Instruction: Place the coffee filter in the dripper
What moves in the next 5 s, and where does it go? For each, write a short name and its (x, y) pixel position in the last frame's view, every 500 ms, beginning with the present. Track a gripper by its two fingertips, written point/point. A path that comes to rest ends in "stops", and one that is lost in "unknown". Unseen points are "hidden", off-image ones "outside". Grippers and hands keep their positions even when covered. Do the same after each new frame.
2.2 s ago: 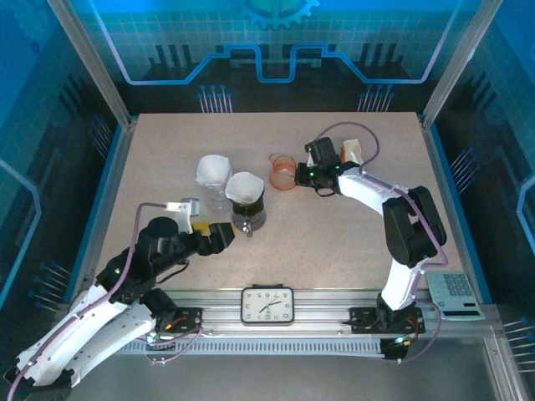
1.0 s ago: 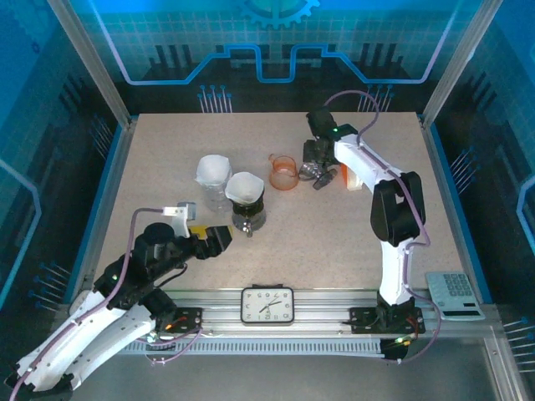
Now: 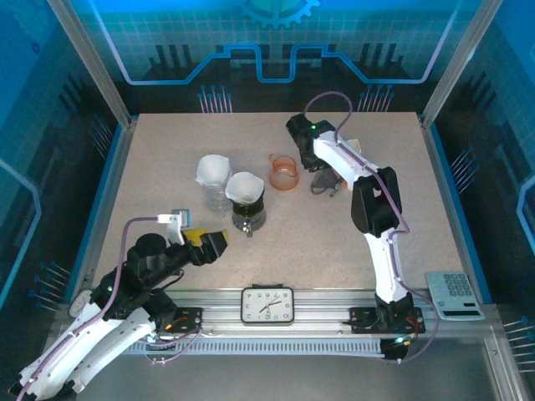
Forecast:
orange glass carafe: (283, 172) (283, 172) (283, 172) (283, 172) (283, 172) (283, 172) (282, 172) (277, 179) (288, 212) (293, 226) (293, 228)
smoky gray dripper: (325, 178) (330, 190) (322, 182) (324, 172) stops
robot's left gripper: (207, 230)/(227, 232) (206, 231)/(227, 233) (206, 232)/(227, 234) (204, 236)/(225, 235) (201, 233)/(222, 232) (200, 234)/(222, 233) (200, 234)/(221, 233) (199, 234)/(221, 232) (193, 226)/(216, 227) (196, 226)/(219, 225) (198, 225)/(222, 225)
robot's right gripper: (319, 166)/(329, 164) (333, 178)/(335, 177) (328, 168)/(330, 167) (333, 164)/(337, 165) (331, 167)/(346, 169) (285, 148)/(300, 147) (287, 162)/(296, 161) (288, 167)/(288, 167) (302, 203)/(302, 202) (299, 217)/(309, 213) (322, 182)/(336, 181)

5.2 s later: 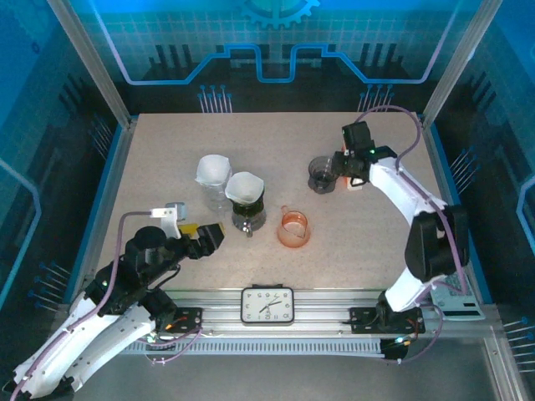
white paper coffee filter: (354, 165) (354, 165) (354, 165) (354, 165) (354, 165) (354, 165) (353, 165) (340, 175) (321, 192) (334, 188) (352, 171)
robot's left gripper: (199, 225)/(223, 225) (200, 226)/(223, 224) (202, 225)/(226, 223) (203, 225)/(227, 222) (204, 225)/(227, 223) (204, 225)/(227, 223) (205, 225)/(228, 223) (205, 224)/(228, 223) (204, 224)/(227, 223) (223, 217)/(246, 219) (234, 206)/(256, 210)
robot's right gripper: (337, 166)/(349, 168) (345, 157)/(354, 158) (344, 161)/(350, 162) (346, 157)/(351, 158) (348, 157)/(350, 157) (349, 159)/(350, 159) (354, 155)/(354, 155) (340, 165)/(340, 165) (317, 197)/(317, 197) (335, 189)/(335, 189) (355, 160)/(356, 160)

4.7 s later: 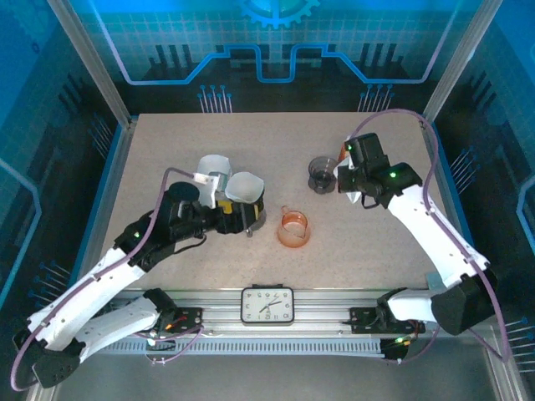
smoky gray dripper: (323, 175) (323, 175) (323, 175) (323, 175) (323, 175) (315, 173) (314, 174) (318, 173) (307, 203) (296, 217) (296, 216)
white paper coffee filter: (349, 179) (354, 166) (354, 169) (354, 170) (354, 170) (354, 170) (354, 170) (354, 170) hidden (354, 170) (354, 170)
robot's left gripper: (235, 206)/(257, 209) (228, 211)/(250, 215) (222, 217)/(245, 219) (220, 219)/(243, 221) (214, 220)/(237, 222) (210, 221)/(234, 223) (209, 221)/(233, 223) (206, 223)/(230, 224) stops
robot's right gripper: (348, 176)/(348, 176) (356, 157)/(356, 157) (351, 163)/(352, 163) (338, 159)/(351, 162) (327, 172)/(339, 178) (326, 175)/(337, 181) (327, 177)/(329, 178) (333, 174)/(334, 175) (322, 201)/(323, 201) (312, 213)/(312, 213) (311, 211)/(311, 211)

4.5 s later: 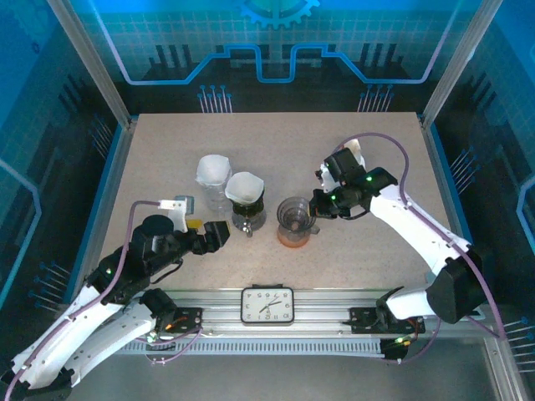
white paper coffee filter: (354, 170) (354, 170) (354, 170) (354, 170) (354, 170) (351, 172) (339, 179) (326, 187) (316, 196) (314, 208) (309, 206)
robot's right gripper: (312, 213)/(312, 213) (311, 211)/(311, 211) (306, 206)/(322, 207) (344, 171)/(359, 175) (348, 167)/(357, 169) (353, 170)/(356, 171) (360, 174)/(361, 175) (350, 182)/(350, 182) (312, 200)/(312, 200) (305, 207)/(306, 206) (296, 208)/(297, 207)

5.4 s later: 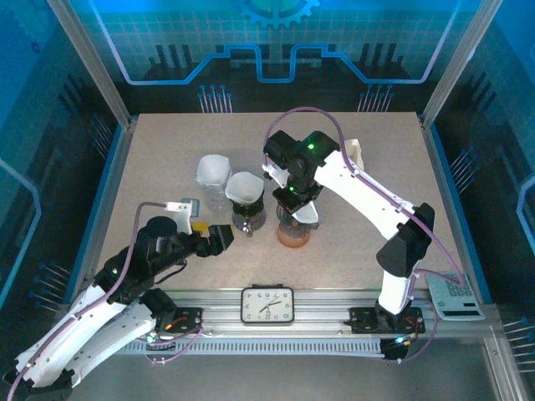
robot's left gripper: (209, 225)/(233, 227) (210, 224)/(235, 226) (214, 225)/(238, 227) (228, 219)/(248, 221) (260, 217)/(275, 219) (265, 217)/(279, 218) (268, 217)/(281, 218) (270, 217)/(283, 217) (272, 219)/(283, 219) (270, 216)/(283, 216) (270, 217)/(277, 217)
robot's right gripper: (290, 210)/(290, 210) (292, 216)/(292, 216) (287, 217)/(294, 213) (287, 211)/(300, 203) (304, 198)/(318, 192) (303, 196)/(308, 194) (305, 198)/(305, 198) (308, 201)/(308, 201) stops

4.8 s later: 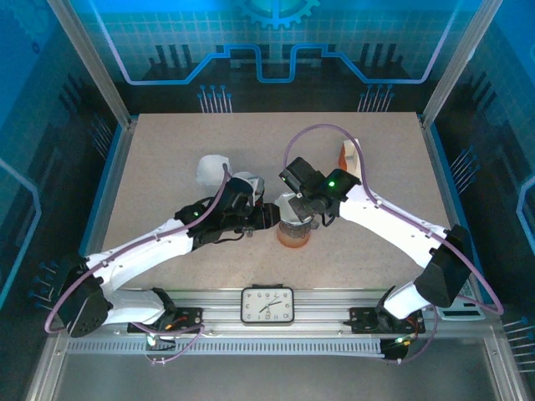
robot's right gripper: (307, 203)/(307, 202) (303, 204)/(311, 200) (307, 204)/(320, 199) (309, 209)/(318, 205) (294, 208)/(313, 200) (296, 214)/(314, 206) (295, 214)/(313, 207) (295, 214)/(313, 207) (295, 214)/(313, 207) (295, 211)/(314, 203) (297, 215)/(315, 207)

